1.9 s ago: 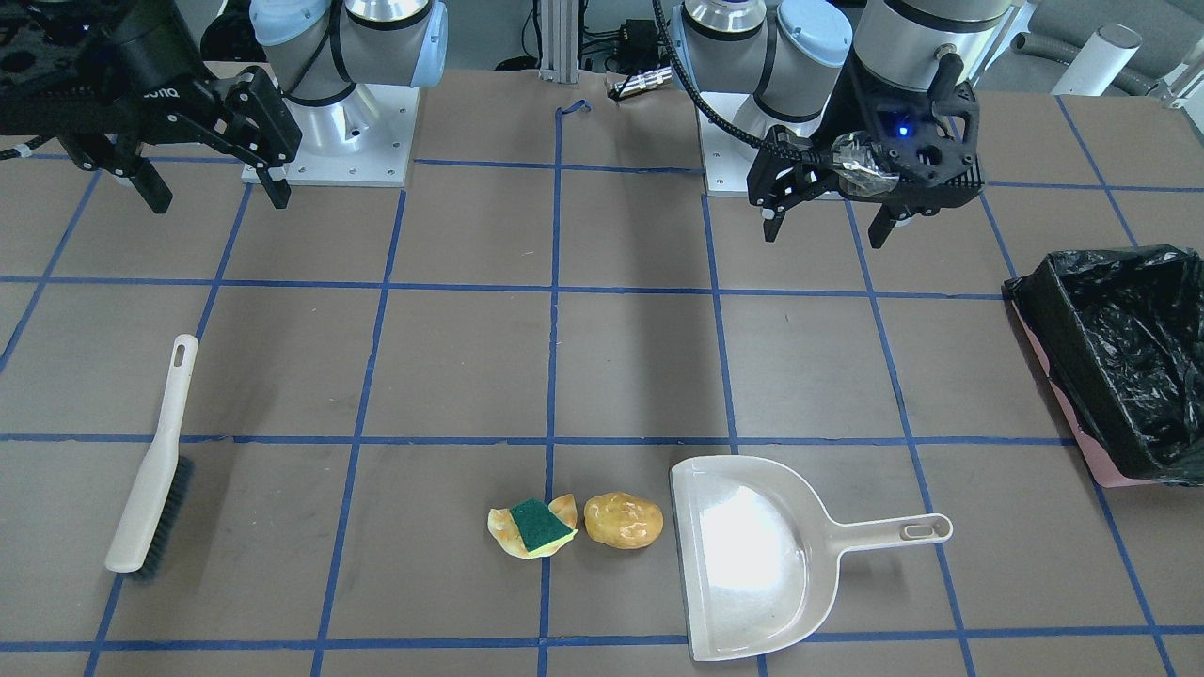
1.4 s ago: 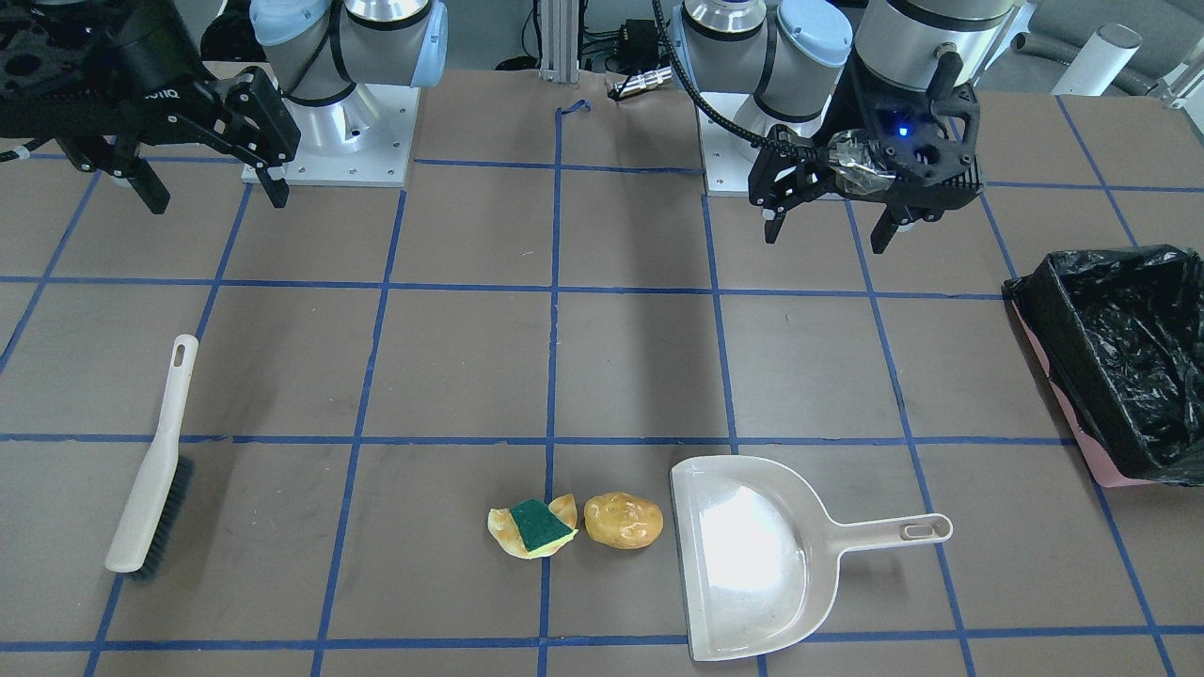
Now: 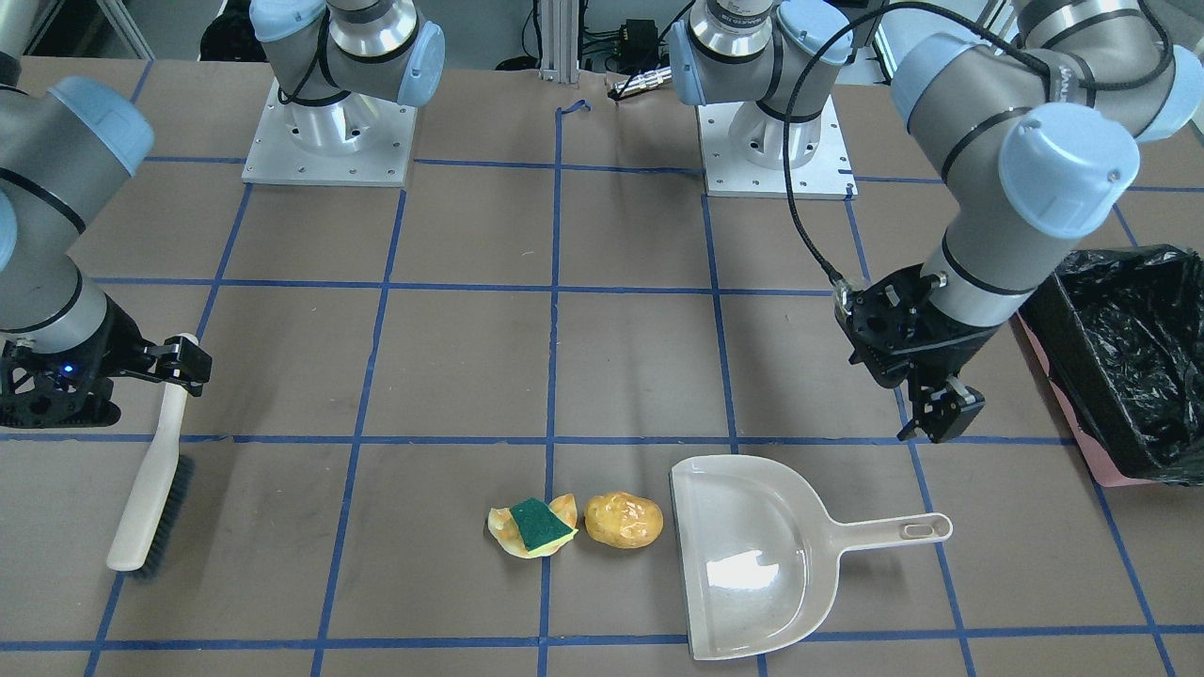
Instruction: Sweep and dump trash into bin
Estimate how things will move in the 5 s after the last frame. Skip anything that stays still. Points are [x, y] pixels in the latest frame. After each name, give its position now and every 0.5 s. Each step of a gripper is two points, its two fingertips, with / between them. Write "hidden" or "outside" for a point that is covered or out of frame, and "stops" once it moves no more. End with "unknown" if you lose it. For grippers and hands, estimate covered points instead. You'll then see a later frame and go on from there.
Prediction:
white hand brush: [152, 466] [152, 466] [152, 466] [152, 466] [154, 466] [180, 469] [225, 474] [293, 476] [396, 469] [456, 454] [472, 458]
robot's left gripper: [902, 432]/[856, 364] [915, 512]/[895, 433] [915, 545]/[901, 466] [914, 571]/[899, 492] [909, 575]/[893, 497] [905, 578]/[889, 501] [905, 578]/[889, 501] [904, 577]/[888, 502] [901, 569]/[888, 511] [896, 555]/[891, 528] [895, 557]/[890, 529]
robot's right gripper: [210, 394]/[128, 398] [216, 384]/[142, 385] [225, 382]/[157, 378] [226, 378]/[171, 374] [214, 375]/[191, 374] [206, 375]/[186, 373] [235, 365]/[213, 363] [332, 355]/[308, 354] [424, 351]/[402, 349] [491, 338]/[471, 335] [520, 337]/[501, 334]

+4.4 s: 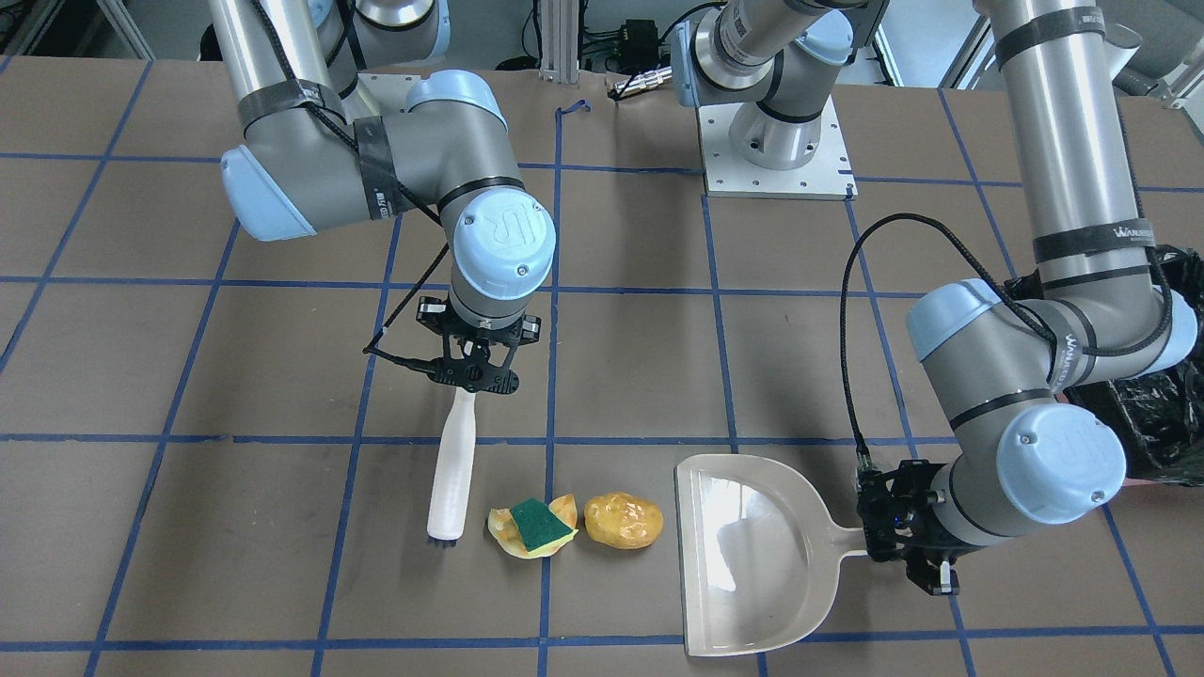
white hand brush: [453, 453] [470, 457] [486, 461] [505, 466] [532, 471] [559, 477] [588, 482] [627, 488] [666, 494] [690, 502] [676, 512]
green and yellow sponge: [540, 527] [540, 527] [540, 527] [546, 527] [575, 529] [603, 531] [634, 532] [674, 529] [715, 527] [751, 557] [777, 580]
golden-brown potato: [623, 521] [623, 521] [623, 521] [627, 520] [645, 519] [664, 517] [686, 514] [721, 507] [757, 501] [762, 509] [765, 515]
pale curved croissant: [529, 527] [531, 527] [533, 528] [540, 528] [566, 528] [592, 528] [620, 528] [658, 527] [696, 527] [711, 536] [719, 544]
robot's right gripper: [484, 340]/[464, 336] [518, 337]/[498, 333] [534, 345]/[515, 341] [542, 353]/[523, 349] [561, 363]/[542, 358] [588, 366]/[569, 361] [624, 369]/[605, 365] [665, 380]/[645, 376] [697, 378]/[677, 375] [724, 384]/[704, 382] [724, 388]/[704, 386]

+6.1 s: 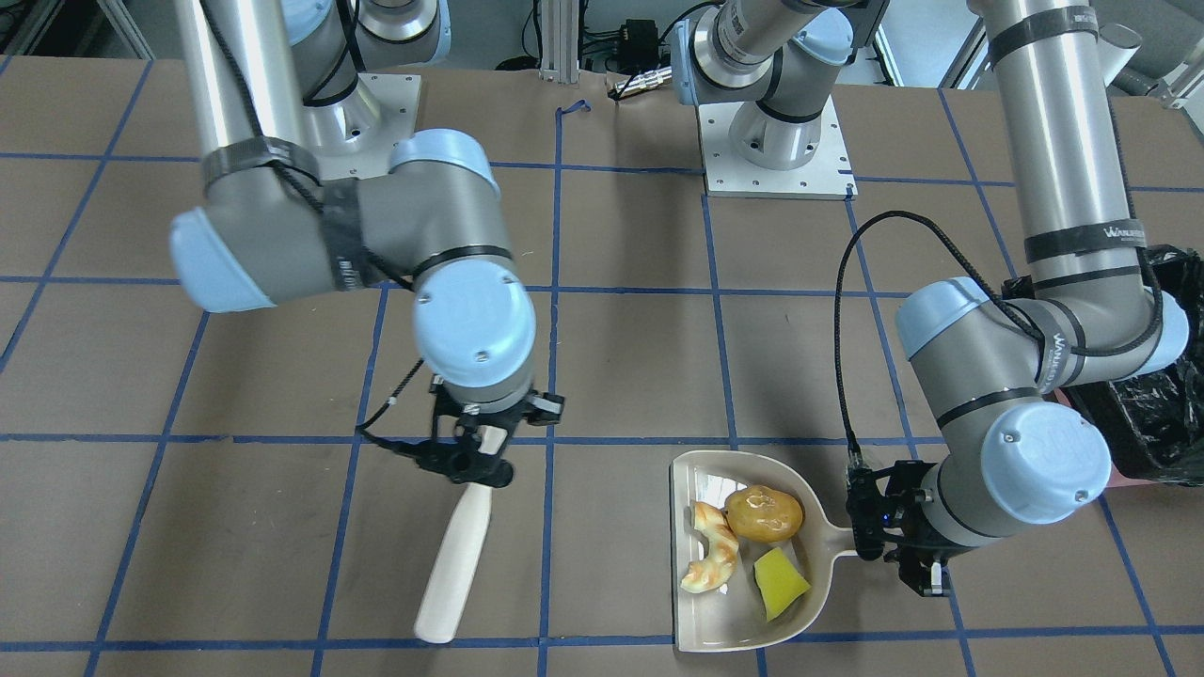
white hand brush: [461, 545] [338, 528] [215, 511] [122, 497] [129, 490] [136, 483] stops
white dustpan: [771, 547] [865, 510] [959, 473] [1046, 433] [1112, 387] [1179, 341] [1198, 334] [1197, 350] [1193, 352] stops
green and yellow sponge: [779, 583] [872, 547] [965, 511] [1037, 483] hidden hidden hidden hidden hidden hidden hidden
golden-brown potato: [764, 513] [858, 479] [952, 444] [1025, 418] hidden hidden hidden hidden hidden hidden hidden
pale curved croissant: [711, 547] [805, 507] [898, 466] [991, 424] [1080, 380] [1169, 335] [1199, 332] [1202, 342] [1195, 338] [1186, 329] [1168, 321]
robot's left gripper: [892, 556]/[887, 528] [937, 552]/[931, 524] [1056, 523]/[1051, 495] outside outside outside outside outside outside outside outside
robot's right gripper: [530, 410]/[508, 405] [347, 412]/[325, 409] [191, 393]/[169, 393] [176, 402]/[154, 402] [181, 400]/[159, 400] [180, 398]/[151, 398] [180, 398]/[103, 396] [121, 369]/[30, 362] [154, 298]/[49, 284] [263, 225]/[157, 212] [296, 174]/[198, 162]

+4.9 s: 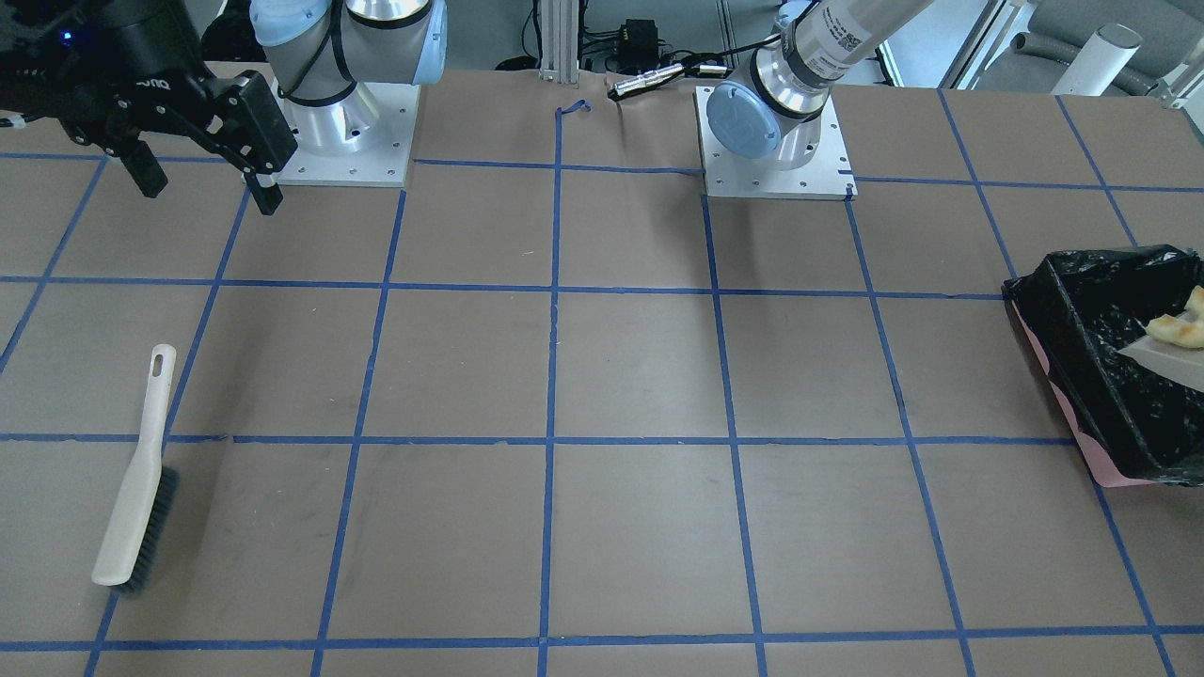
white dustpan: [1185, 350] [1187, 345] [1188, 339] [1188, 335] [1187, 332] [1186, 329] [1186, 318] [1188, 299] [1149, 296] [1099, 298] [1047, 302]
green and yellow sponge: hidden hidden hidden hidden hidden hidden [1171, 306] [1156, 330] stops
pale curved croissant: [1180, 323] [1140, 316] [1100, 308] [1080, 305] [1080, 305] [1080, 305] [1080, 305] [1080, 305] hidden hidden hidden
robot's left gripper: outside outside outside outside outside outside outside outside outside outside [1133, 379]/[1127, 356]
robot's right gripper: [287, 190]/[185, 177] [307, 168]/[210, 160] stops

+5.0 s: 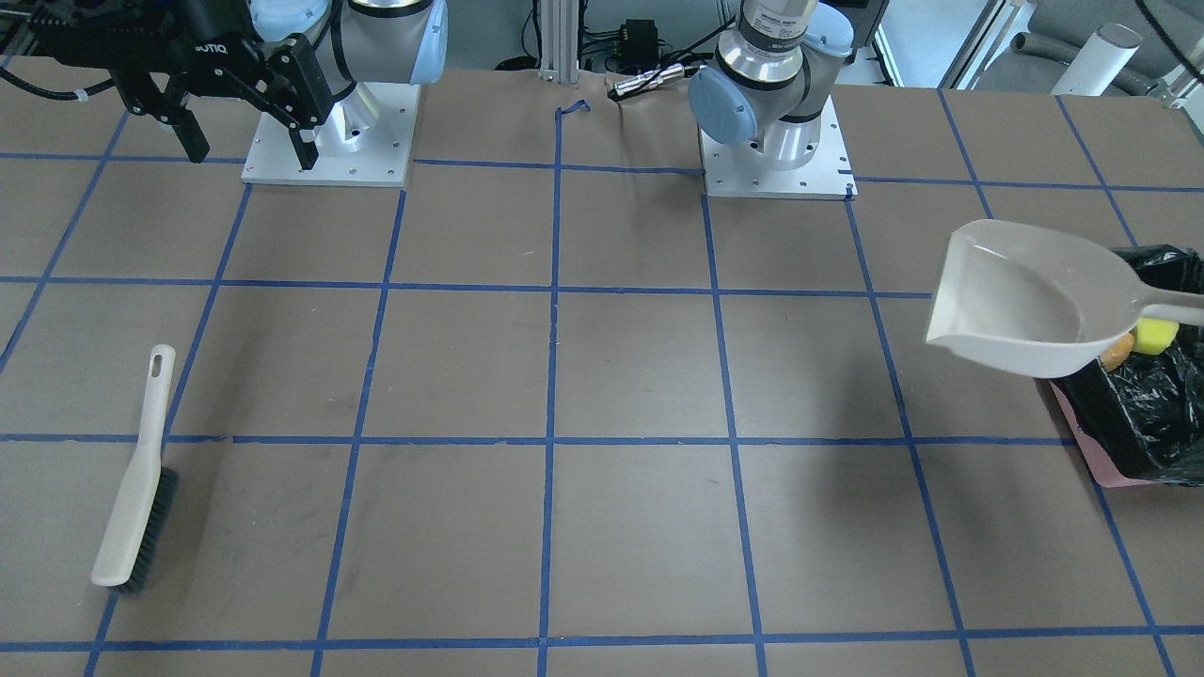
white dustpan: [1050, 299] [890, 428] [842, 495] [810, 541] [791, 537] [771, 534] stops
robot's left gripper: [1136, 377]/[1130, 354] [1013, 462]/[1007, 435] [978, 540]/[971, 511] [928, 559]/[921, 530] [902, 551]/[896, 524] [890, 540]/[885, 514] [896, 552]/[884, 506] [872, 518]/[839, 448] [837, 390]/[784, 318] [869, 268]/[778, 219] [881, 236]/[783, 209]

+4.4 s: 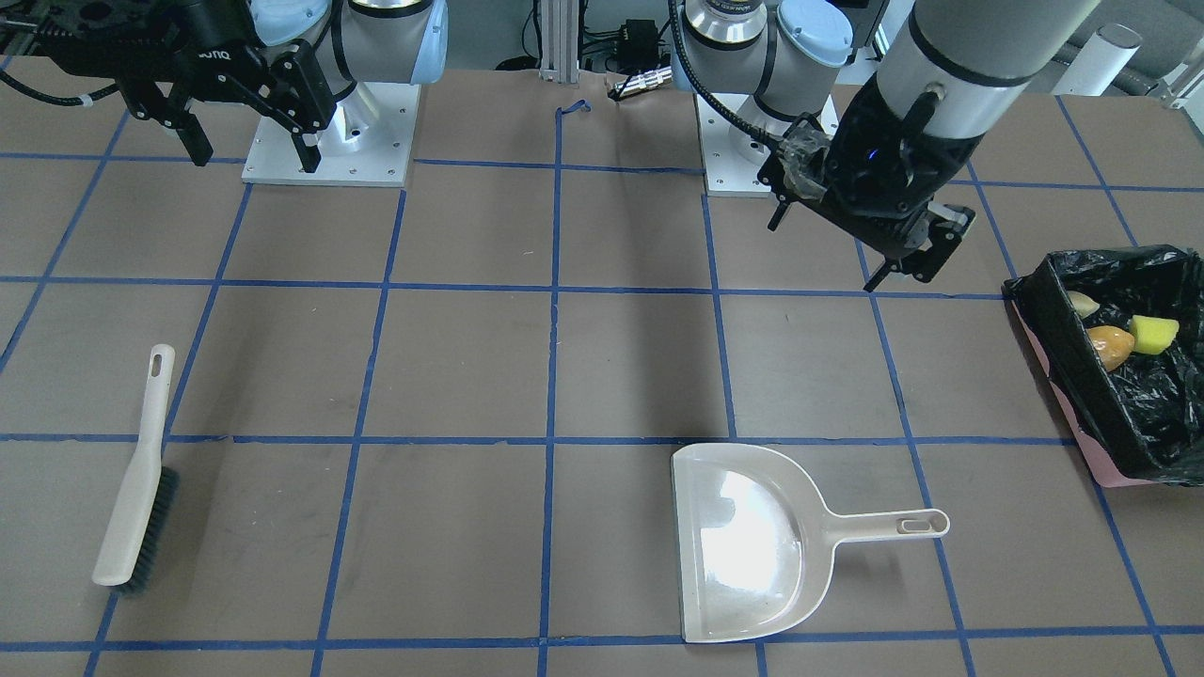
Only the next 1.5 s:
robot's left gripper: [865, 279]/[778, 226] [877, 233]/[780, 205] [895, 249]/[796, 229] [897, 240]/[798, 223]

